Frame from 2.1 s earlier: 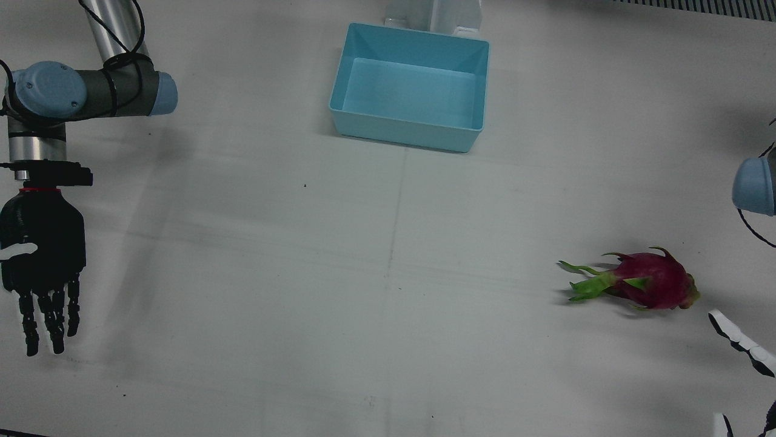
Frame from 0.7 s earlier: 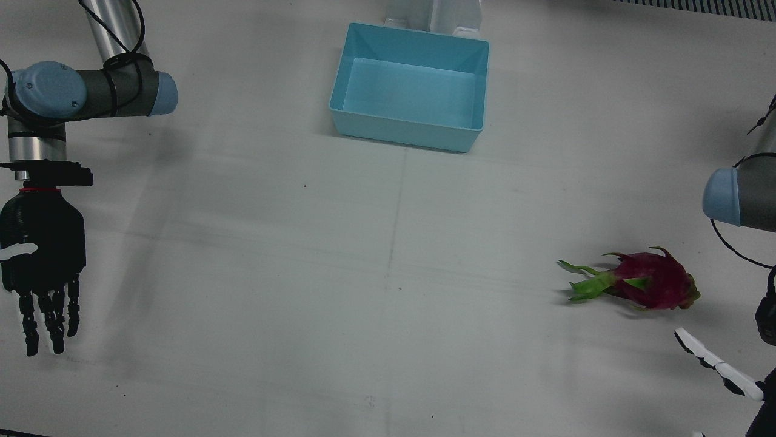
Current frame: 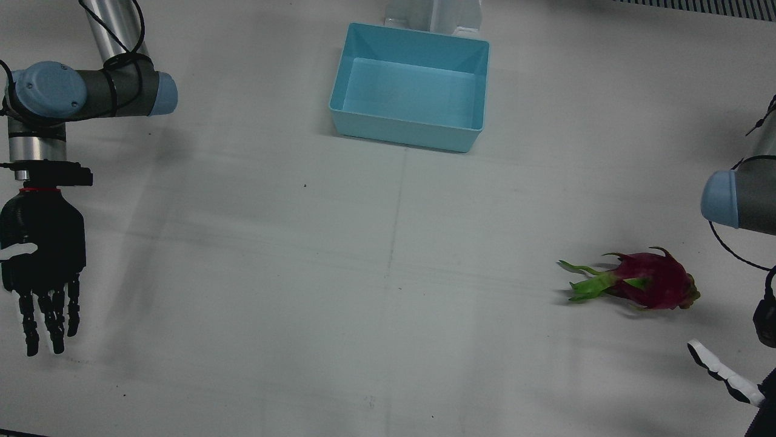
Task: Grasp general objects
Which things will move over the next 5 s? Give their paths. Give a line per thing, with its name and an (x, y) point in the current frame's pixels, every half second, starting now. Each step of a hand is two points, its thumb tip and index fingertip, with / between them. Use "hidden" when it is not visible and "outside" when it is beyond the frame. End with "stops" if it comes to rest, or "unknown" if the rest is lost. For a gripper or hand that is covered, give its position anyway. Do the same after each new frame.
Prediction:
right robot hand: (691, 344)/(711, 436) (685, 339)/(701, 436) (678, 334)/(691, 436) (685, 290)/(706, 436) (702, 256)/(720, 407) (721, 225)/(734, 365) (735, 199)/(742, 328) (702, 209)/(705, 331) (669, 217)/(671, 337) (640, 219)/(644, 351) (636, 221)/(641, 348)

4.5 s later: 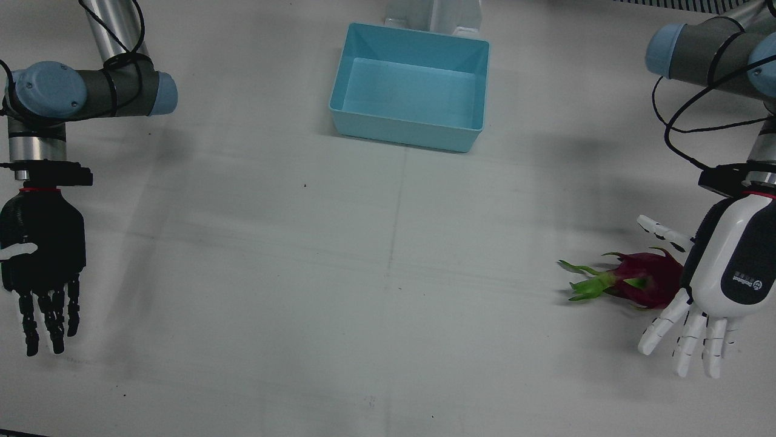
pink dragon fruit: (640, 280) (640, 280) (640, 280) (640, 280) (639, 280) (638, 279) (632, 282) (631, 280) (648, 267) (661, 257) (662, 256)
right robot hand: (640, 218)/(644, 351) (636, 220)/(641, 348) (632, 222)/(639, 345) (628, 224)/(637, 342) (626, 232)/(634, 341) (623, 239)/(631, 339) (621, 250)/(630, 339) (623, 260)/(633, 332) (636, 260)/(642, 303) (646, 255)/(650, 280) (644, 236)/(658, 280)

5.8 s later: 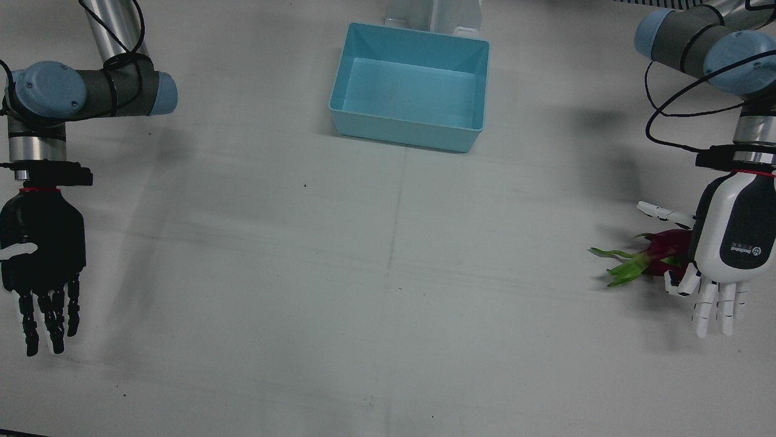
pink dragon fruit: (664, 255) (664, 256) (664, 257) (664, 257) (664, 257) (666, 256) (667, 254) (664, 243) (658, 232) (597, 215) (517, 164)
right robot hand: (640, 205)/(669, 280) (637, 209)/(666, 280) (634, 213)/(662, 279) (631, 217)/(659, 278) (650, 232)/(658, 279) (660, 233)/(659, 276) (669, 232)/(659, 272) (671, 219)/(652, 254) (669, 205)/(644, 236) (615, 182)/(590, 207) (545, 143)/(514, 155)

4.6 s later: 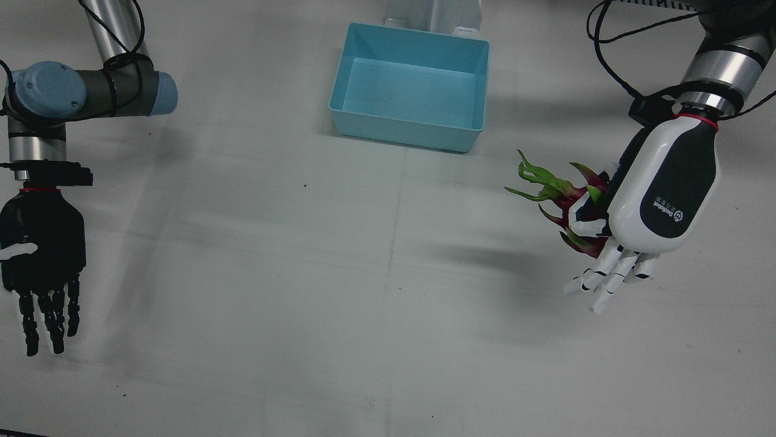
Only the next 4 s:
pink dragon fruit: (587, 212) (502, 154) (470, 109) (439, 64) (424, 41) (424, 37) (425, 46) (426, 59) (427, 72)
right robot hand: (605, 178)/(581, 202) (533, 136)/(500, 146) (497, 96)/(463, 102) (462, 56)/(428, 58) (445, 36)/(409, 37) (443, 33)/(405, 36) (442, 27)/(401, 41) (440, 21)/(398, 49) (439, 14)/(395, 57)

